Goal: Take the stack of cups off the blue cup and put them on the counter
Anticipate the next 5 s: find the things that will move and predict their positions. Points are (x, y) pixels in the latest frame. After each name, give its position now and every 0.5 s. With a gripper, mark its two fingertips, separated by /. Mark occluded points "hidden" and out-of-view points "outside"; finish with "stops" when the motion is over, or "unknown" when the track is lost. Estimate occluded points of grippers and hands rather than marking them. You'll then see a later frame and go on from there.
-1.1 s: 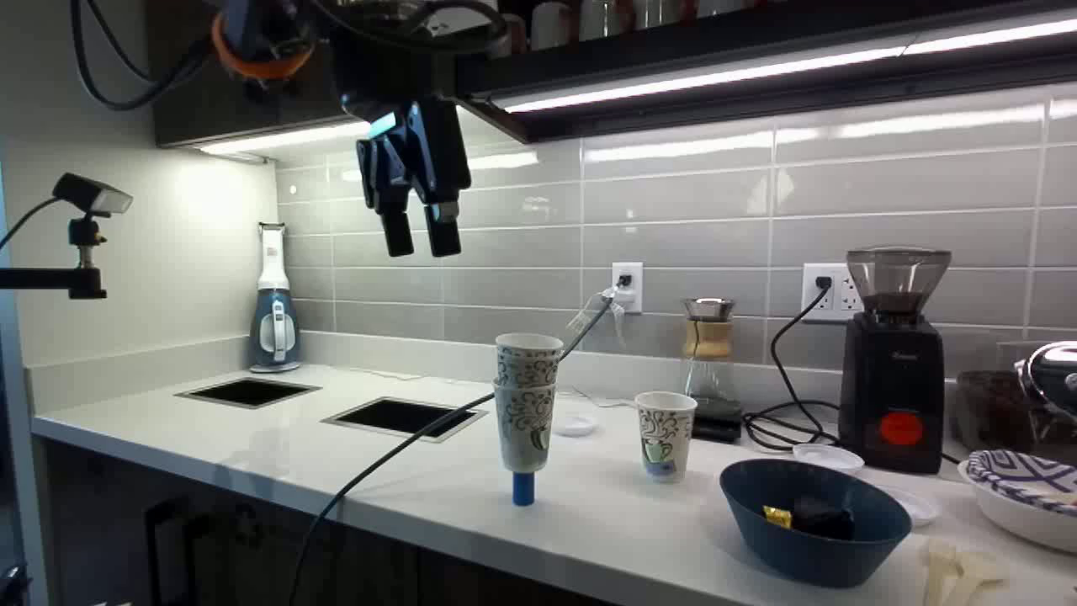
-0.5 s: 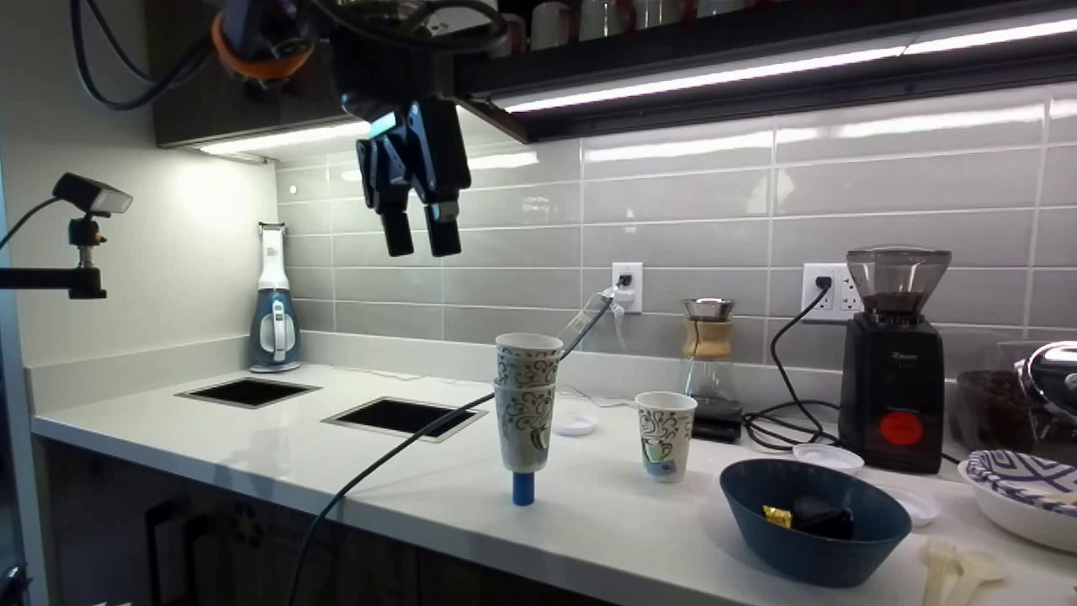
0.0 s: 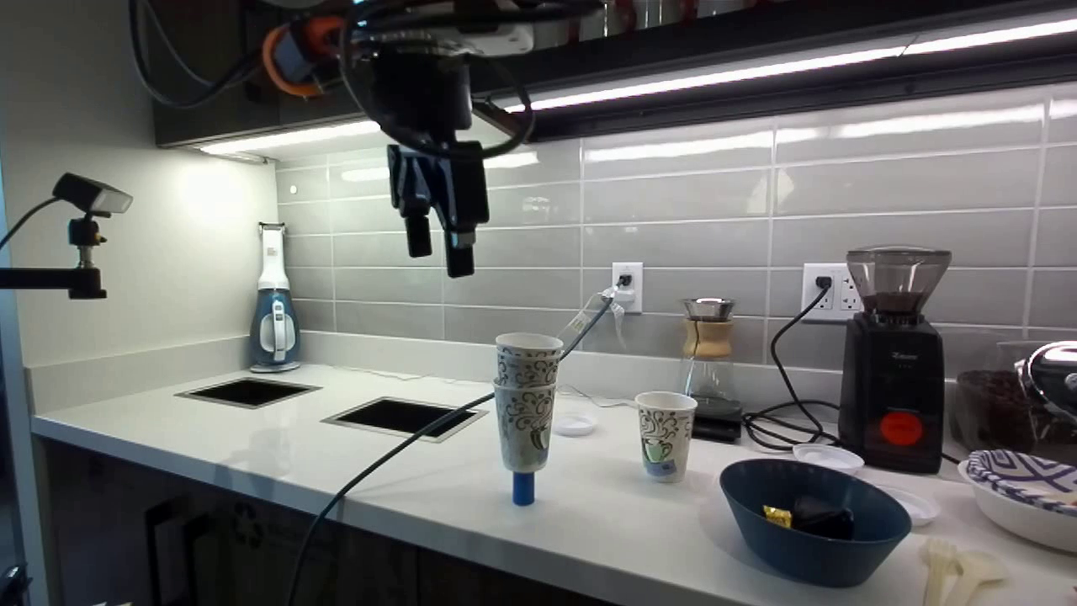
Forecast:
stack of patterned paper cups: (527, 401) (527, 401) (527, 401) (527, 400) (529, 398) (530, 393) (537, 360) (563, 327) (581, 312) (592, 334) (603, 356)
gripper: (460, 274)/(424, 256) (517, 314)/(490, 280) (538, 367)/(517, 330) (547, 401)/(527, 362) (550, 403)/(537, 377) (542, 398)/(539, 393) (538, 352)/(537, 351) (588, 304)/(587, 302) (590, 308)/(589, 307) (604, 339)/(603, 337) (617, 360)/(615, 359)

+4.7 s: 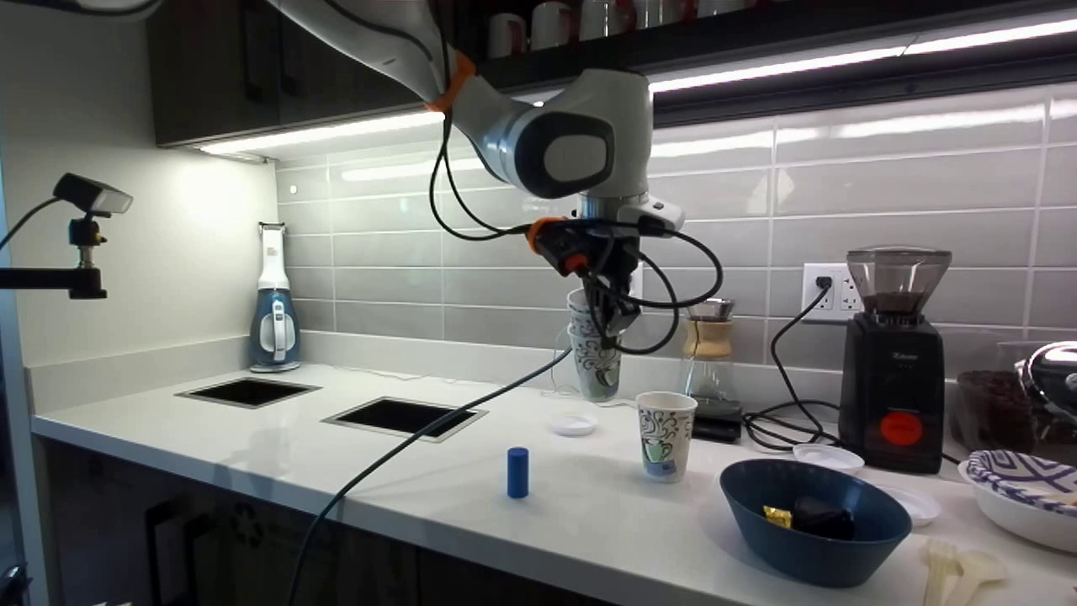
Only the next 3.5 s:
stack of patterned paper cups: (596, 343) (606, 362) (614, 379) (614, 392) (618, 401) stops
gripper: (608, 346)/(606, 345) (619, 364)/(617, 363) (627, 383)/(626, 381) (628, 392)/(626, 390) (641, 386)/(622, 373) (655, 336)/(614, 317) (700, 293)/(638, 281) (649, 264)/(585, 254)

